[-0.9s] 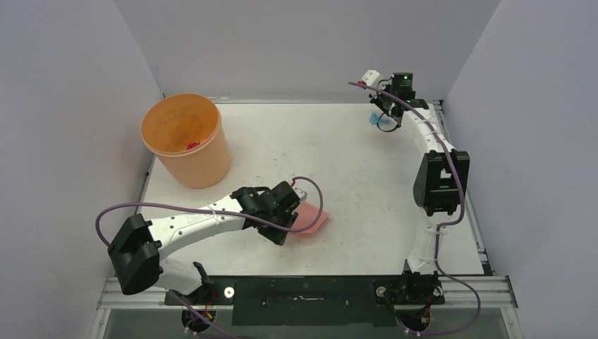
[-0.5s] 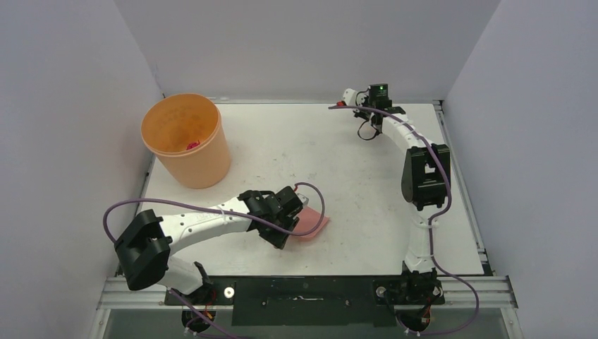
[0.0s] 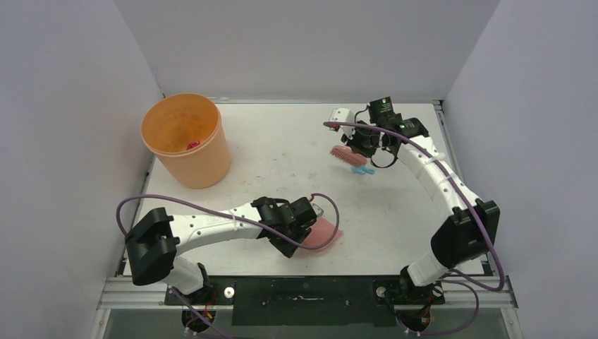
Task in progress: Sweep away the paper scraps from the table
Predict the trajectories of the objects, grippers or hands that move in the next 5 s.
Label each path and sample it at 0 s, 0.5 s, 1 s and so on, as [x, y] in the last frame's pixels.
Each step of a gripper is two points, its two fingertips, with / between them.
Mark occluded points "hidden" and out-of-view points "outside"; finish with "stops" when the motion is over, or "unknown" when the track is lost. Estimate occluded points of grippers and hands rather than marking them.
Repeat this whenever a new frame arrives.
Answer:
pink dustpan: [319, 235] [325, 242] [326, 242] [325, 237] [325, 235] [322, 234] [316, 212] [309, 187] [302, 161] [268, 111] [197, 96]
pink hand brush: [350, 154] [385, 147] [364, 161] [343, 195] [365, 180] [376, 180] [370, 185] [363, 192] [356, 199] stops
blue paper scrap: [363, 170] [361, 169] [356, 175] [343, 215] [331, 233] [328, 233] [321, 211] [313, 185] [306, 159] [262, 115] [195, 106]
robot's left gripper: [285, 249]/[291, 255] [291, 256]/[297, 261] [294, 255]/[300, 260] [293, 250]/[299, 255] [294, 250]/[300, 255] [291, 250]/[297, 255] [283, 241]/[290, 246] [277, 217]/[284, 221] [276, 190]/[284, 192] [262, 150]/[269, 149] [217, 130]/[218, 125]
robot's right gripper: [354, 149]/[356, 146] [377, 139]/[379, 136] [364, 151]/[366, 148] [345, 189]/[346, 186] [375, 166]/[377, 165] [390, 172]/[393, 171] [382, 183]/[384, 183] [375, 192]/[376, 192] [376, 191]/[377, 191] stops

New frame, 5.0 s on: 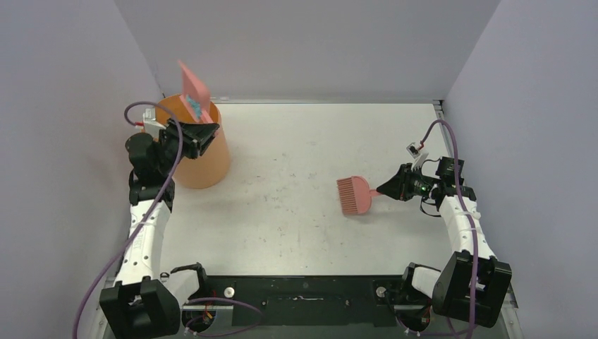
pink dustpan: [196, 96] [192, 92] [205, 91] [247, 105] [292, 142] [311, 185] [312, 205] [312, 209] [312, 211] stops
pink hand brush: [359, 195] [359, 195] [359, 195] [359, 194] [361, 193] [361, 193] [361, 217] stops
robot's left gripper: [218, 130]/[219, 125] [213, 124]/[211, 119] [219, 123]/[218, 118] [259, 143]/[261, 139] [289, 181]/[294, 180] [292, 221]/[299, 223] [288, 231]/[295, 234] [287, 234]/[294, 237] [289, 236]/[296, 239] [289, 236]/[296, 240] [290, 231]/[305, 238]
robot's right gripper: [378, 188]/[380, 188] [378, 189]/[380, 188] [378, 189]/[380, 188] [378, 188]/[380, 187] [380, 187]/[382, 186] [382, 182]/[383, 182] [379, 203]/[380, 204] [379, 202]/[381, 203] [382, 196]/[389, 199] [392, 187]/[406, 188] [392, 178]/[416, 173]

